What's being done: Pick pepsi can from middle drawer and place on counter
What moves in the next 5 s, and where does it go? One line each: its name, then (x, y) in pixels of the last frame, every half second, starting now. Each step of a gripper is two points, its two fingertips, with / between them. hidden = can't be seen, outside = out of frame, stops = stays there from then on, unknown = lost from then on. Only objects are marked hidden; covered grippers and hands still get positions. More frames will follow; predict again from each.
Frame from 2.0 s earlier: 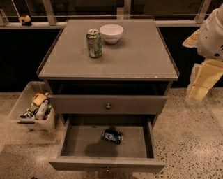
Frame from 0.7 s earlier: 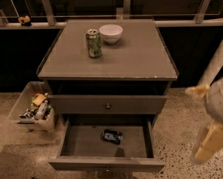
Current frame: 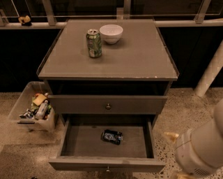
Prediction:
robot gripper: (171, 178)/(164, 134) (158, 178)/(151, 147) (150, 178)/(143, 150) (145, 178)/(139, 147) (135, 178)/(127, 138) (130, 163)/(120, 126) (129, 164)/(118, 128) (125, 161)/(114, 127) (124, 159)/(111, 127) (119, 160)/(105, 131) (114, 160)/(102, 132)

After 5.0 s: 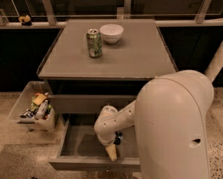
blue pepsi can: (113, 137) (113, 137) (113, 137) (113, 137) (113, 137) (113, 137) (113, 137) (113, 137) (113, 137) (116, 141) (119, 146)
robot gripper: (114, 160)/(102, 132) (114, 160)/(102, 132) (115, 160)/(103, 132) (110, 154)/(96, 129) (107, 144)/(91, 126) (109, 146)/(94, 127) (119, 155)/(100, 126) (122, 154)/(103, 125) (122, 155)/(103, 127) (125, 156)/(105, 132) (127, 156)/(106, 134)

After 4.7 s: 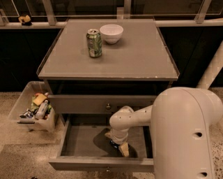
blue pepsi can: (120, 145) (119, 146) (118, 147) (118, 148) (118, 149) (117, 147) (114, 144) (110, 139) (103, 133) (105, 132) (111, 132)
robot gripper: (126, 156)/(105, 134) (128, 156)/(107, 134) (129, 157)/(108, 135) (129, 157)/(110, 137) (129, 157)/(111, 138) (126, 155)/(110, 136) (123, 151)/(108, 133) (119, 146)/(104, 129) (113, 140)/(97, 125) (113, 139)/(99, 124) (117, 142)/(105, 125)

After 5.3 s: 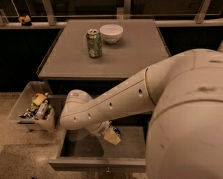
blue pepsi can: (113, 131) hidden hidden (121, 134) hidden hidden hidden (127, 76) hidden hidden hidden
robot gripper: (118, 143)/(107, 124) (120, 142)/(109, 125) (123, 145)/(113, 127) (127, 142)/(119, 123) (136, 127)/(127, 109) (140, 114)/(130, 96) (136, 104)/(126, 86) (132, 91)/(123, 72) (126, 71)/(118, 52) (124, 47)/(115, 30) (129, 21)/(120, 12)

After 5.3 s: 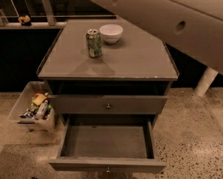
blue pepsi can: hidden hidden hidden (165, 0) (162, 1) (166, 5) (171, 23) (173, 41) (168, 47) (162, 48) (155, 49)
robot gripper: (132, 4)/(123, 0) (144, 10)/(134, 0) (153, 17)/(143, 0) (166, 12)/(156, 0) (169, 13)/(158, 0) (173, 18)/(161, 0) (177, 36)/(167, 13) (178, 55)/(170, 27) (172, 60)/(167, 32) (168, 60)/(160, 33) (160, 60)/(150, 34)

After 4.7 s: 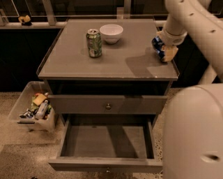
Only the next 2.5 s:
blue pepsi can: (161, 49) (155, 49) (156, 49) (156, 49) (160, 51) (165, 53)
robot gripper: (167, 60)/(158, 34) (160, 60)/(150, 34) (161, 60)/(151, 34) (161, 60)/(151, 34) (164, 65)/(150, 36) (167, 70)/(150, 38)

